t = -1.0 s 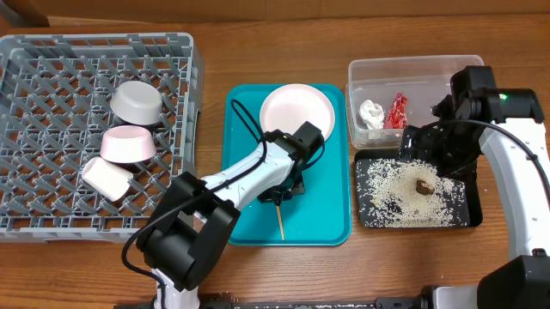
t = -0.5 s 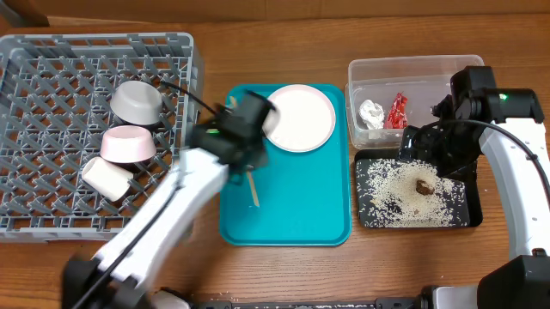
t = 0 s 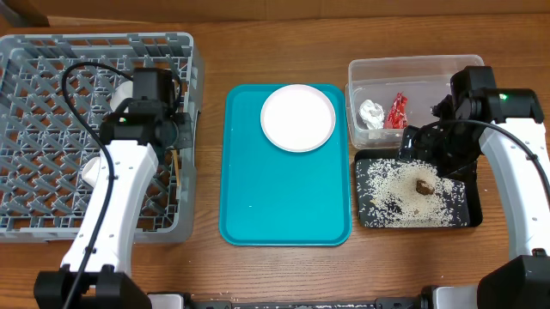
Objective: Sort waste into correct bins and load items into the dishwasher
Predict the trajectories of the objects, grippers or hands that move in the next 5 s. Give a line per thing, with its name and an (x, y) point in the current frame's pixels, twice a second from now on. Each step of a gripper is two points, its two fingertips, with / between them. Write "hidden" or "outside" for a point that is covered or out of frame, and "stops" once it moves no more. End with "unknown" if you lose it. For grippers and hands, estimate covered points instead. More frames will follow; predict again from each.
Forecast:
pale pink plate: (297, 118) (297, 118) (296, 119) (287, 123) (265, 105) (209, 91) (181, 105) (175, 122) stops
robot's left gripper: (166, 134)/(175, 133) (217, 123)/(246, 130) (292, 129)/(319, 153) (288, 162)/(296, 169) (292, 141)/(292, 141) (221, 91)/(221, 91) (190, 98)/(196, 95) (162, 122)/(192, 109) (143, 186)/(189, 172) (128, 208)/(183, 205) (138, 233)/(190, 230)
robot's right gripper: (398, 161)/(441, 174) (398, 162)/(441, 175) (405, 161)/(449, 179) (405, 161)/(450, 179) (405, 161)/(450, 179) (405, 161)/(450, 179) (405, 162)/(450, 179) (391, 140)/(431, 155) (385, 138)/(427, 145) (417, 162)/(467, 162) (414, 185)/(463, 187)

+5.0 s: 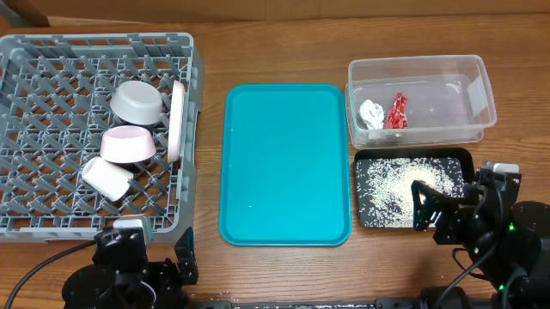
robot's left gripper: (138, 233)/(190, 230) (138, 233)/(191, 230) (138, 233)/(191, 230) (138, 233)/(191, 230) (138, 233)/(191, 230) (138, 207)/(190, 207) (154, 171)/(203, 177) (157, 181)/(203, 182) stops
robot's right gripper: (414, 185)/(463, 187) (416, 179)/(466, 175) (398, 174)/(442, 168) (395, 177)/(438, 171) stops

